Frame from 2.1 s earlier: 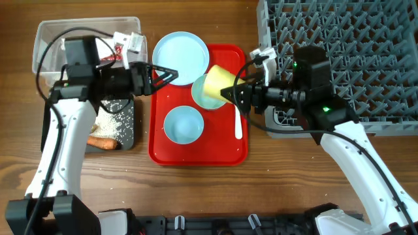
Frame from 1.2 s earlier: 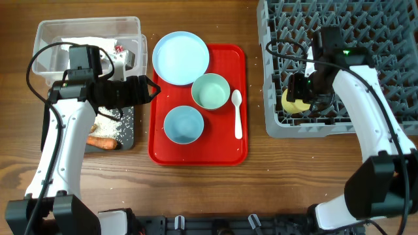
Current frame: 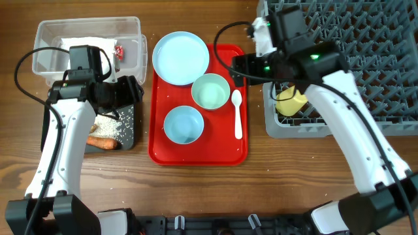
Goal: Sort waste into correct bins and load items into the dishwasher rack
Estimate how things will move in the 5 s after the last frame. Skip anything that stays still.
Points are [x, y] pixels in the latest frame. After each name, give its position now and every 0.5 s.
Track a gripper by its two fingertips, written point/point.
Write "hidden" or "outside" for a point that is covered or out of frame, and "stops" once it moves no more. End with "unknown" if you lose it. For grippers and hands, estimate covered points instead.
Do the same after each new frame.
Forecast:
green bowl: [210, 91] [210, 91] [234, 61] [258, 30] hidden [304, 13] [295, 23] [286, 35] [282, 37] stops
robot's left gripper: [123, 98]/[142, 91] [103, 101]/[130, 89] [92, 104]/[122, 90] stops
robot's right gripper: [229, 72]/[260, 66] [216, 89]/[236, 85] [222, 87]/[227, 86] [262, 45]/[262, 45] outside outside [307, 5]/[308, 5] [278, 16]/[297, 0] [261, 6]/outside [210, 63]/[231, 46] [187, 112]/[206, 98]

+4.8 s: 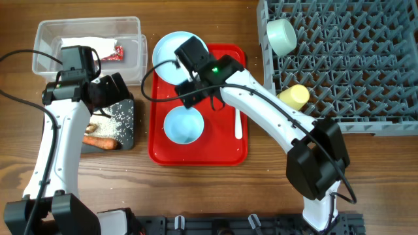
blue bowl: [184, 125] [184, 125] hidden hidden hidden [352, 15] [346, 18] [334, 22] [322, 30] [315, 36] [313, 37]
robot's right gripper: [184, 95]/[207, 80] [198, 121]/[208, 112] [211, 115]/[212, 115] [306, 42]/[306, 42] [349, 39]/[349, 39] [366, 3]/[366, 2] [351, 5]/[352, 5] [337, 9]/[339, 6] [315, 20]/outside outside outside

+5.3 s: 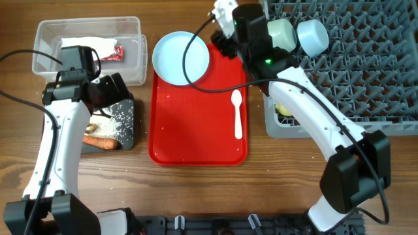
light blue plate: [181, 58] [181, 58] [182, 63] [200, 80] [258, 71] [317, 62] [333, 71] [329, 77] [328, 76] stops
robot's right gripper: [216, 34]/[238, 16] [203, 67]/[216, 59] [201, 67]/[211, 62] [213, 76]/[214, 75] [242, 38]/[243, 38] [367, 51]/[367, 51] [371, 54]/[371, 53] [359, 56]/[367, 52] [319, 54]/[359, 47] [233, 75]/[265, 69] [214, 108]/[238, 104]

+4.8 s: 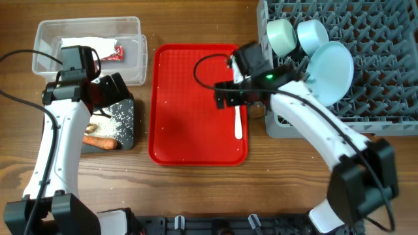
white spoon: [237, 114] [234, 114] [231, 115] [229, 112] [227, 110] [227, 111] hidden hidden hidden [282, 103] [282, 103]
robot's right gripper: [215, 98]/[244, 94] [220, 115]/[241, 112] [228, 112]/[232, 111] [228, 109]/[229, 109] [226, 106]/[227, 106] [226, 110]/[228, 109] [231, 101]/[233, 100] [280, 67]/[282, 67] [278, 60]/[304, 60] [281, 44]/[321, 46] [292, 45]/[336, 45]

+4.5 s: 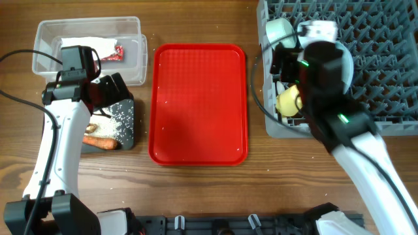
robot's left gripper: [91, 104]/[122, 90] [91, 104]/[122, 90] [91, 104]/[122, 90] [91, 104]/[122, 90] [91, 104]/[122, 90] [91, 104]/[122, 90] [96, 85]/[126, 71] [112, 110]/[141, 104] [118, 120]/[148, 120] [117, 124]/[148, 125] [117, 124]/[148, 125]
robot's right gripper: [281, 44]/[321, 46] [292, 45]/[336, 45] [304, 75]/[344, 76] [297, 116]/[332, 114] [290, 122]/[323, 118] stops

